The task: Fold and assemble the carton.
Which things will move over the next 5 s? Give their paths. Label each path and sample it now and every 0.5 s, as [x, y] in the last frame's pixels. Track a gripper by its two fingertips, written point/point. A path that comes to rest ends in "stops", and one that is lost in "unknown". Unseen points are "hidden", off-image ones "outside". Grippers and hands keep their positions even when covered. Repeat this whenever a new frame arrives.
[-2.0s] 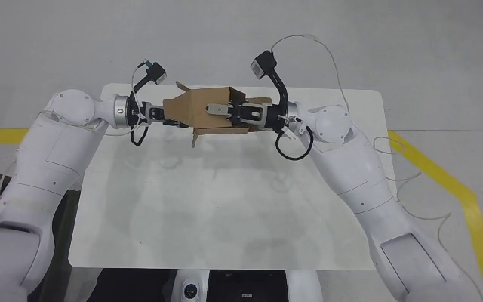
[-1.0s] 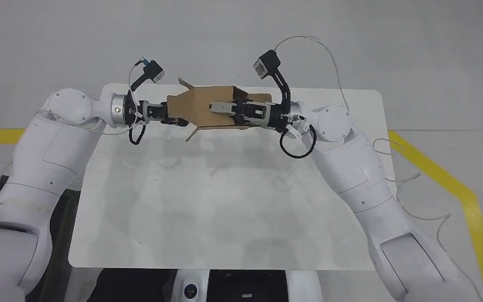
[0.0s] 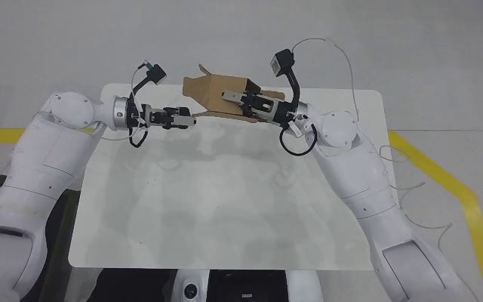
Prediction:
brown cardboard carton: [229, 97] [220, 108] [217, 110] [220, 117] [223, 125] [221, 134] [219, 133] [218, 129] [216, 129] [235, 124] [232, 124]
robot's left gripper: [190, 118]/[194, 122] [191, 117]/[195, 120] [191, 119]/[195, 124] [191, 119]/[195, 124] [185, 114]/[189, 117] [176, 108]/[181, 105] [188, 115]/[193, 118] [189, 120]/[195, 124] [189, 121]/[194, 124] [181, 109]/[184, 110] [178, 109]/[189, 119]
robot's right gripper: [222, 94]/[222, 94] [212, 106]/[212, 106] [210, 108]/[210, 108] [205, 115]/[205, 115] [215, 113]/[215, 113] [212, 141]/[212, 142] [215, 128]/[215, 128] [208, 129]/[208, 129] [209, 128]/[209, 128] [228, 121]/[228, 121] [223, 121]/[223, 121]

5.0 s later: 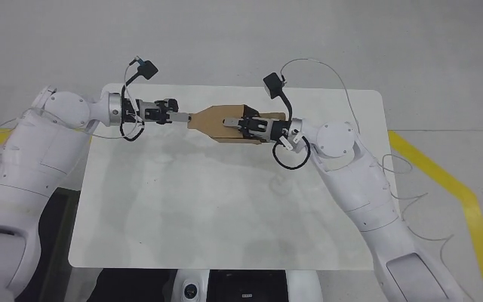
brown cardboard carton: [232, 124] [229, 125] [225, 125] [221, 125] [218, 126] [215, 127] [214, 130] [218, 131] stops
robot's left gripper: [178, 109]/[189, 119] [178, 108]/[191, 119] [180, 110]/[192, 122] [182, 111]/[191, 123] [186, 113]/[194, 128] [188, 114]/[194, 130] [193, 116]/[197, 131] [187, 113]/[193, 129] [191, 115]/[197, 135] [183, 109]/[189, 128] [186, 111]/[191, 132]
robot's right gripper: [223, 121]/[223, 121] [218, 122]/[218, 122] [213, 122]/[213, 122] [207, 122]/[207, 122] [204, 123]/[204, 123] [201, 123]/[201, 123] [199, 126]/[199, 126] [206, 128]/[206, 128] [206, 129]/[206, 129] [213, 124]/[213, 124] [210, 123]/[210, 123]

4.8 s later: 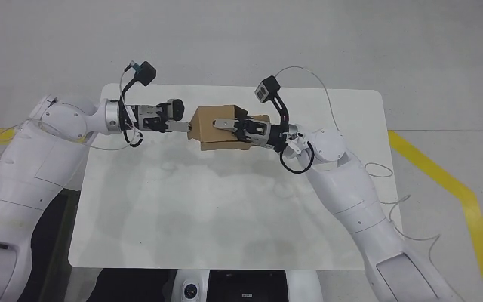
brown cardboard carton: [222, 128] [216, 132] [212, 134] [221, 129] [227, 142] [233, 155] [239, 168] stops
robot's left gripper: [184, 109]/[189, 129] [188, 111]/[193, 133] [189, 112]/[192, 134] [185, 110]/[189, 131] [183, 107]/[191, 140] [185, 111]/[194, 150] [186, 115]/[194, 157] [197, 131]/[201, 180] [199, 132]/[202, 182] [204, 137]/[207, 187] [216, 143]/[217, 192]
robot's right gripper: [213, 122]/[213, 122] [204, 128]/[204, 128] [200, 128]/[200, 128] [208, 123]/[208, 123] [222, 141]/[222, 141] [224, 158]/[230, 161] [226, 158]/[247, 169] [236, 158]/[255, 165] [248, 144]/[263, 151] [248, 141]/[260, 145] [256, 142]/[256, 142]

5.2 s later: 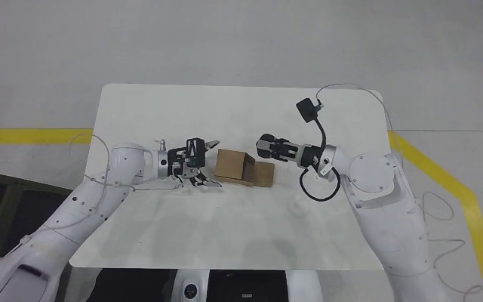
robot's left gripper: [218, 142]/[220, 189] [225, 142]/[226, 187] [226, 142]/[227, 186] [227, 146]/[227, 191] stops
robot's right gripper: [256, 143]/[256, 143] [256, 187]/[257, 187] [249, 184]/[249, 184] [244, 174]/[244, 174] [237, 170]/[237, 171] [255, 168]/[255, 168] [257, 160]/[257, 160] [249, 174]/[249, 174] [251, 181]/[251, 181] [249, 182]/[249, 182] [243, 178]/[243, 178]

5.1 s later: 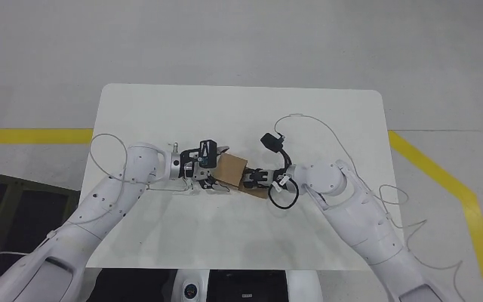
robot's right gripper: [241, 178]/[241, 178] [236, 174]/[236, 174] [235, 174]/[236, 174] [235, 174]/[235, 174] [261, 179]/[262, 179] [264, 182]/[272, 185] [255, 179]/[263, 183] [244, 173]/[251, 177] [241, 168]/[246, 172] stops

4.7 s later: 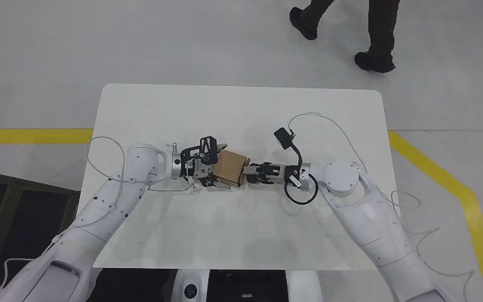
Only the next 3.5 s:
robot's left gripper: [226, 146]/[229, 190] [226, 146]/[229, 190] [226, 146]/[229, 190] [226, 146]/[229, 190] [223, 143]/[227, 187] [208, 124]/[215, 168] [183, 87]/[198, 127] [177, 78]/[195, 118]
robot's right gripper: [243, 170]/[246, 172] [244, 171]/[246, 173] [240, 170]/[242, 171] [238, 169]/[244, 172] [249, 165]/[256, 169] [276, 144]/[284, 144] [313, 112]/[329, 101] [323, 92]/[347, 80]

